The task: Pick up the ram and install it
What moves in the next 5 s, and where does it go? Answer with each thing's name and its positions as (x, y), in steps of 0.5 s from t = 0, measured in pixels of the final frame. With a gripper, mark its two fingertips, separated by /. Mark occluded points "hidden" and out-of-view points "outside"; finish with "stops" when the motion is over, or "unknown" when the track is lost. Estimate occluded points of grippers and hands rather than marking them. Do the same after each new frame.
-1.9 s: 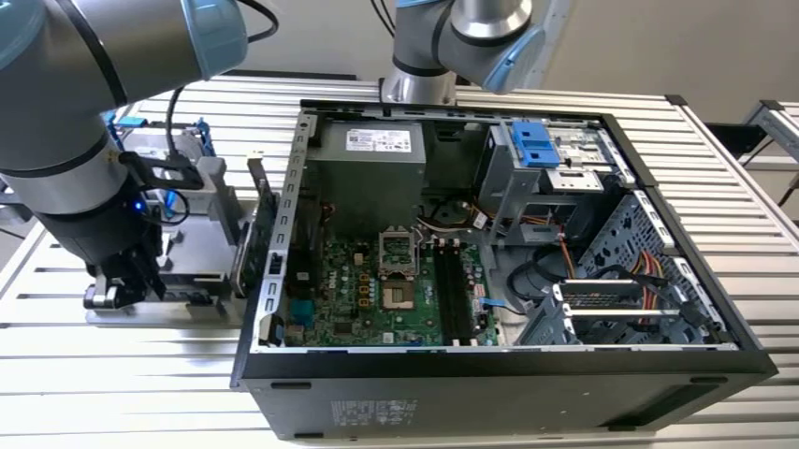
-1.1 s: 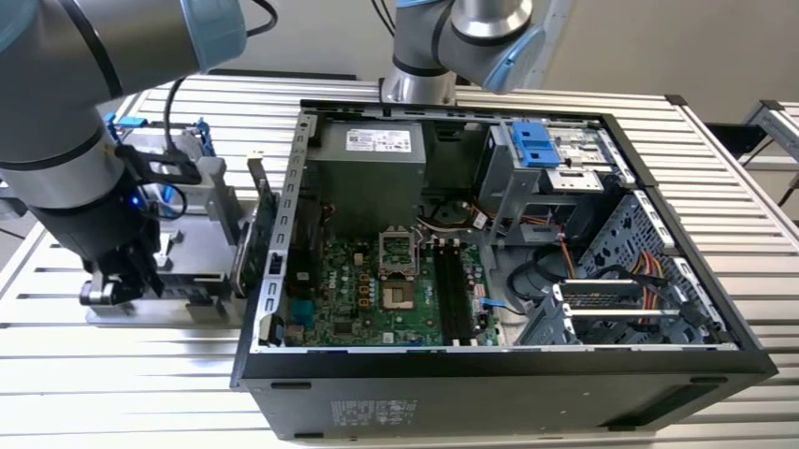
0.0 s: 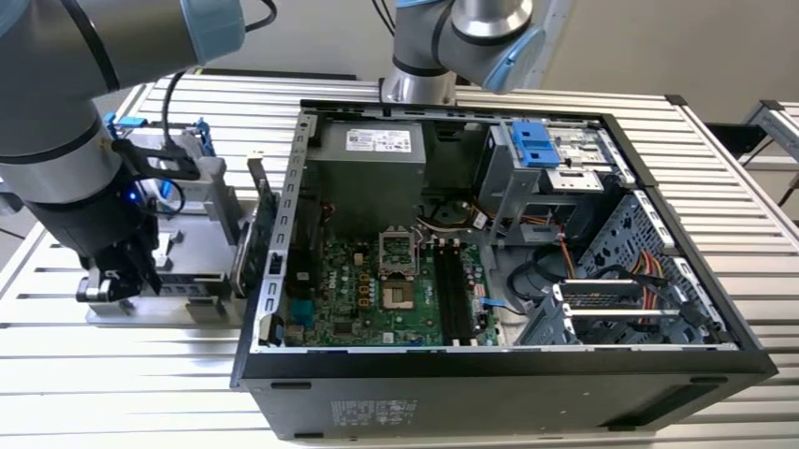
RAM stick: (147, 291) (146, 290) (146, 288) (145, 287) (143, 285) (142, 283) (140, 281) (138, 279) (136, 276) stops
gripper: (151, 290)/(151, 290) (151, 289)/(151, 289) (150, 288)/(150, 288) (149, 286)/(149, 286) (147, 284)/(147, 284) (146, 282)/(146, 282) (144, 279)/(144, 279) (142, 277)/(142, 277) (141, 275)/(141, 275) stops

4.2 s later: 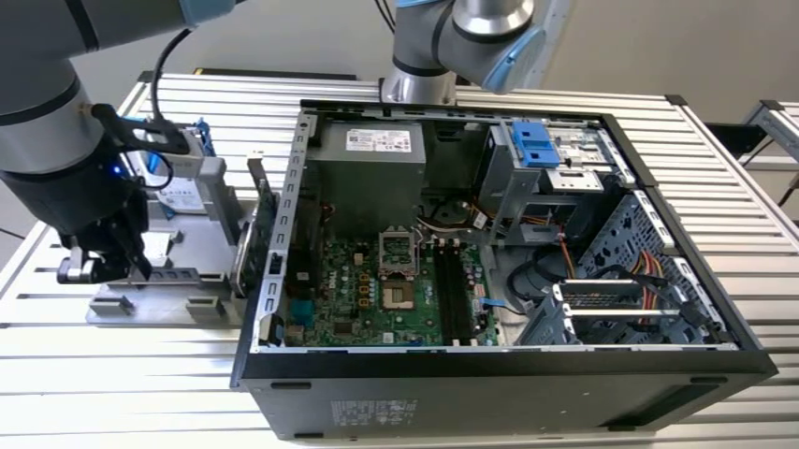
RAM stick: (135, 276) (133, 273) (132, 271) (130, 268) (127, 265) (125, 262) (122, 259) (120, 255) (117, 251) (115, 248) (112, 243)
gripper: (141, 275)/(141, 275) (139, 272)/(139, 272) (137, 270)/(137, 270) (135, 267)/(135, 267) (133, 264)/(133, 264) (131, 261)/(131, 261) (128, 256)/(128, 256) (125, 253)/(125, 253) (123, 250)/(123, 250) (120, 246)/(120, 246) (118, 242)/(118, 242)

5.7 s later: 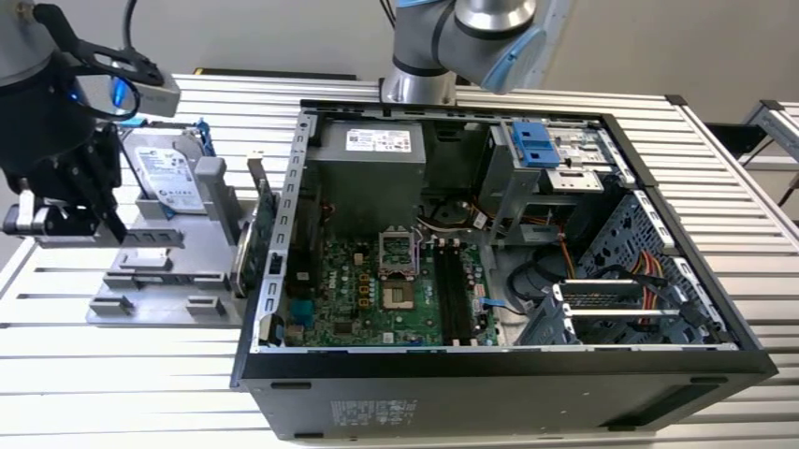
RAM stick: (109, 238) (105, 235) (103, 232) (100, 228) (97, 225) (95, 221) (91, 216) (86, 211) (81, 206) (77, 200) (73, 196)
gripper: (114, 237)/(114, 237) (111, 233)/(111, 233) (109, 230)/(109, 230) (106, 226)/(106, 226) (103, 222)/(103, 222) (101, 218)/(101, 218) (98, 215)/(98, 215) (94, 209)/(94, 209) (91, 204)/(91, 204) (87, 199)/(87, 199) (83, 193)/(83, 193)

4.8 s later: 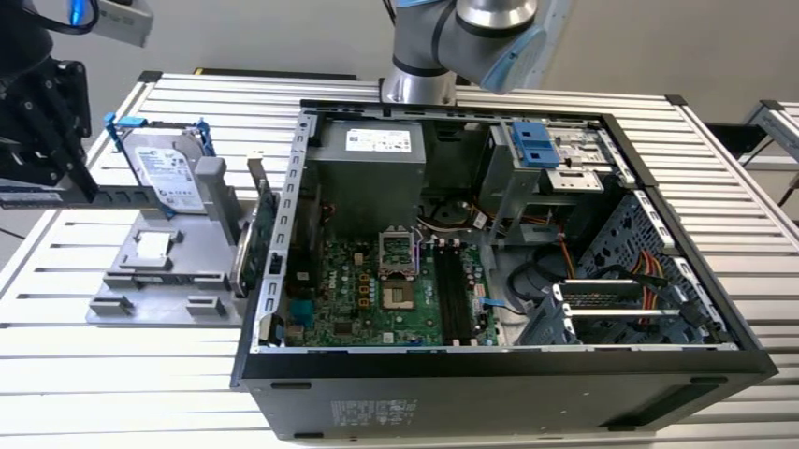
RAM stick: (74, 197) (73, 196) (72, 194) (71, 193) (75, 192) (82, 192) (90, 192) (98, 192) (105, 192) (114, 192) (123, 192)
gripper: (84, 195)/(84, 195) (82, 191)/(82, 191) (81, 190)/(81, 190) (81, 190)/(81, 190) (86, 190)/(86, 190) (93, 190)/(93, 190) (101, 190)/(101, 190) (109, 190)/(109, 190) (117, 190)/(117, 190) (126, 190)/(126, 190) (136, 190)/(136, 190)

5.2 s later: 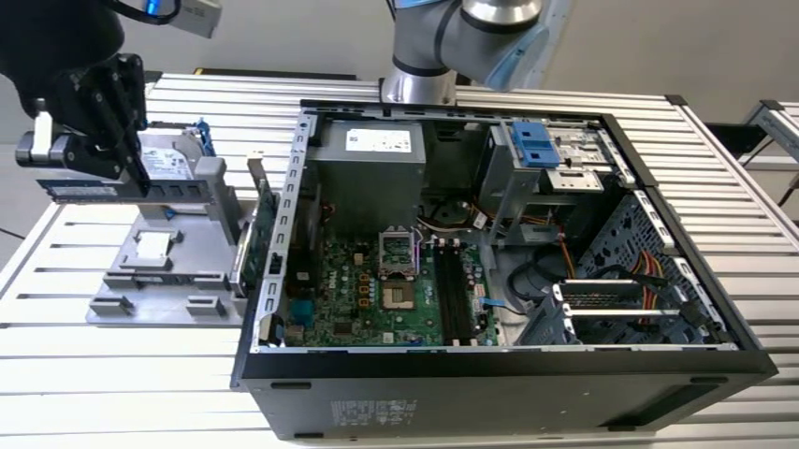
RAM stick: (126, 192) (137, 192) (147, 192) (158, 192) (169, 192) (179, 192) (190, 192) (201, 192) (211, 192) (222, 193) (232, 193)
gripper: (140, 190)/(140, 190) (149, 190)/(149, 190) (159, 190)/(159, 190) (170, 190)/(170, 190) (180, 191)/(180, 191) (191, 191)/(191, 191) (202, 191)/(202, 191) (213, 191)/(213, 191) (224, 191)/(224, 191) (234, 191)/(234, 191) (245, 191)/(245, 191)

